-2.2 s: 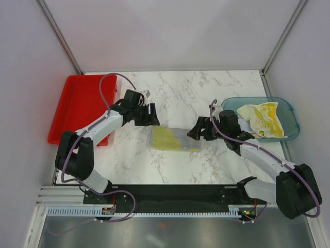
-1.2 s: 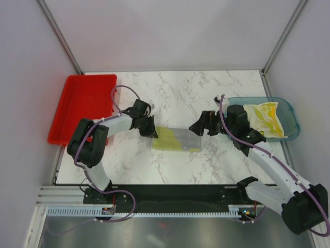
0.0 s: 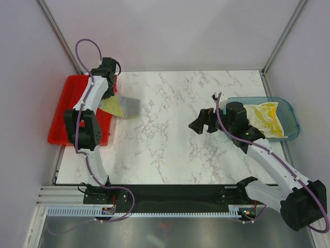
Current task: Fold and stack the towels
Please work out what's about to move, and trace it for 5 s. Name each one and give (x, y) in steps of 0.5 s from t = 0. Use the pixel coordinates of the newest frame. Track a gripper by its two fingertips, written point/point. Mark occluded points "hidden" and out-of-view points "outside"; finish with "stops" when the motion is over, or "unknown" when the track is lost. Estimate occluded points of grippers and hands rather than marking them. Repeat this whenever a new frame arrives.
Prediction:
yellow and grey folded towel: (120, 106) (109, 102) (100, 105) (93, 106) (89, 106) stops
robot's left gripper: (102, 99)/(102, 99) (89, 102)/(89, 102) (86, 111)/(86, 111) (67, 110)/(73, 108) (80, 94)/(90, 92) (88, 87)/(96, 85) (96, 106)/(102, 104) (94, 112)/(101, 109) (122, 90)/(139, 87) (144, 115)/(157, 118) (147, 118)/(159, 121)
robot's right gripper: (189, 125)/(202, 122) (189, 124)/(200, 118) (189, 124)/(200, 118) (189, 124)/(200, 119) (189, 124)/(200, 119) (189, 125)/(201, 120) (193, 119)/(206, 115) (199, 113)/(213, 110) (221, 96)/(239, 103) (265, 109)/(278, 121) (260, 123)/(261, 124)

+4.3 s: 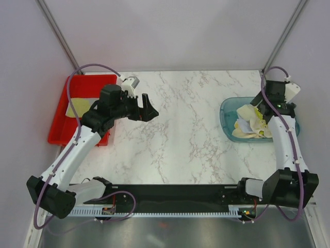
lime crocodile print towel: (263, 119) (263, 119) (263, 119) (263, 119) (263, 119) (250, 111) (212, 110) (185, 134) stops
robot's left gripper: (143, 110)/(157, 113) (146, 119)/(159, 122) (146, 119)/(159, 122) (145, 118)/(158, 121) (145, 118)/(158, 121) (144, 117)/(157, 120) (137, 112)/(151, 114) (138, 124)/(151, 124) (154, 128)/(166, 128) (170, 140)/(180, 141) (180, 139)/(190, 139)
robot's right gripper: (259, 104)/(274, 116) (256, 121)/(266, 129) (270, 90)/(270, 90) (261, 108)/(268, 117) (254, 125)/(260, 133) (265, 83)/(265, 83) (200, 103)/(200, 103) (170, 122)/(176, 122) (193, 108)/(201, 110) (195, 105)/(202, 107) (205, 114)/(212, 116)

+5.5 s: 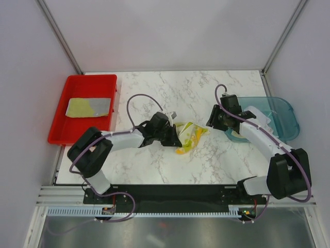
lime crocodile print towel: (188, 136) (181, 148) (179, 149) stops
robot's left gripper: (181, 145)/(181, 145) (165, 151)/(172, 150) (157, 160)/(166, 159) (161, 168)/(170, 167) (164, 168)/(170, 168) (167, 168)/(167, 168) (167, 168)/(167, 168) (167, 167)/(167, 167) (166, 167)/(166, 167) (162, 167)/(170, 166) (170, 168)/(170, 168)
robot's right gripper: (207, 125)/(213, 127) (200, 142)/(207, 144) (202, 151)/(208, 154) (201, 151)/(207, 154) (197, 147)/(203, 151) (194, 144)/(200, 148) (193, 141)/(199, 146) (193, 139)/(198, 143) (191, 141)/(195, 145) (194, 145)/(194, 145) (195, 145)/(195, 145)

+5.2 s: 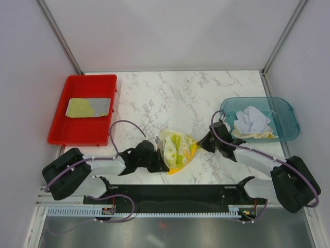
lime crocodile print towel: (177, 150) (185, 121) (181, 67) (175, 88) (169, 116) (169, 124) (171, 128) (171, 127) (169, 122) (167, 118) (168, 119)
robot's left gripper: (169, 169)/(169, 169) (181, 124)/(181, 124) (161, 34)/(161, 34) (161, 103)/(161, 103) (156, 153)/(156, 153) (165, 169)/(165, 169) (170, 157)/(170, 157) (160, 148)/(160, 148) (150, 124)/(150, 124) (146, 121)/(148, 119) (139, 117)/(146, 112)
robot's right gripper: (198, 144)/(198, 144) (208, 108)/(208, 108) (207, 12)/(207, 12) (210, 83)/(210, 83) (200, 145)/(200, 145) (209, 153)/(209, 153) (210, 135)/(210, 135) (204, 130)/(204, 130) (181, 94)/(181, 94) (174, 91)/(175, 91) (179, 87)/(183, 88)

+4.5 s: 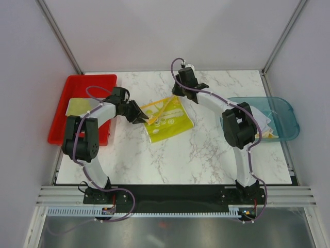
robot's left gripper: (145, 121)/(148, 118) (140, 117)/(146, 112) (151, 142)/(157, 139) (156, 141)/(163, 139) (154, 122)/(162, 121) (160, 117)/(166, 117) (161, 121)/(166, 121) (145, 107)/(151, 106) (163, 120)/(163, 120) (154, 115)/(154, 115) (145, 104)/(145, 104)
robot's right gripper: (174, 90)/(175, 91) (181, 88)/(184, 88) (189, 120)/(194, 121) (191, 126)/(195, 128) (202, 117)/(202, 117) (193, 112)/(194, 112) (190, 118)/(190, 118) stops

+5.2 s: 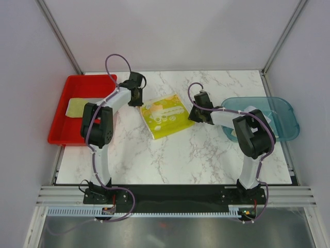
lime crocodile print towel: (167, 116) (169, 119) (170, 120) (170, 120) (170, 122) (171, 123) stops
robot's left gripper: (136, 106)/(139, 106) (142, 120)/(148, 119) (150, 135)/(156, 134) (150, 143)/(154, 142) (146, 141)/(153, 139) (147, 143)/(153, 141) (145, 141)/(151, 139) (149, 140)/(150, 140) (148, 143)/(151, 142) (144, 121)/(152, 119) (155, 108)/(158, 107)
robot's right gripper: (190, 118)/(190, 118) (189, 126)/(190, 126) (191, 122)/(196, 123) (193, 129)/(195, 129) (194, 137)/(194, 137) (193, 139)/(193, 139) (193, 139)/(193, 139) (192, 139)/(192, 139) (192, 140)/(192, 140) (194, 128)/(198, 129) (190, 104)/(190, 104)

